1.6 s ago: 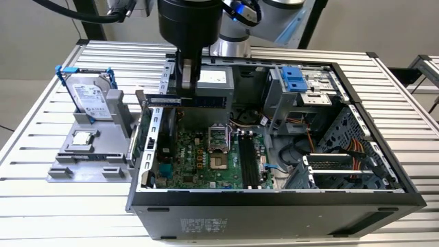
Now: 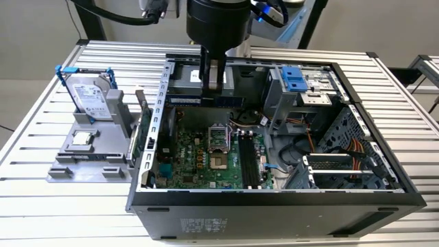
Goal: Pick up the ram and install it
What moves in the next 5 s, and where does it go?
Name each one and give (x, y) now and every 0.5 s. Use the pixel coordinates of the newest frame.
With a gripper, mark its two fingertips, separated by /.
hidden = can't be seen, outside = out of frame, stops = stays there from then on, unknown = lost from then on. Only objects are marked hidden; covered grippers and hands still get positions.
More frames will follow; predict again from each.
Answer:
dark RAM module: (204, 102) (209, 102) (214, 102) (219, 102) (224, 102) (230, 102) (235, 102) (241, 102) (246, 102) (250, 102) (255, 102)
gripper: (208, 104)/(208, 104) (213, 104)/(213, 104) (218, 104)/(218, 104) (223, 104)/(223, 104) (228, 104)/(228, 104) (233, 104)/(233, 104) (238, 104)/(238, 104) (242, 104)/(242, 104) (247, 104)/(247, 104) (252, 104)/(252, 104) (257, 104)/(257, 104)

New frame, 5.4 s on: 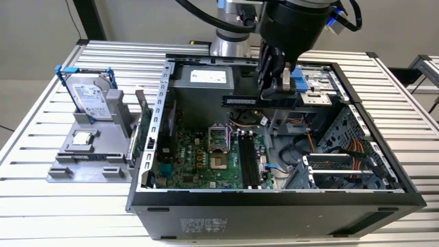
dark RAM module: (259, 102) (265, 102) (270, 102) (273, 102) (277, 102) (280, 102) (283, 102) stops
gripper: (261, 104)/(261, 104) (267, 104)/(267, 104) (271, 104)/(271, 104) (274, 104)/(274, 104) (277, 105)/(277, 105) (280, 105)/(280, 105) (284, 105)/(284, 105) stops

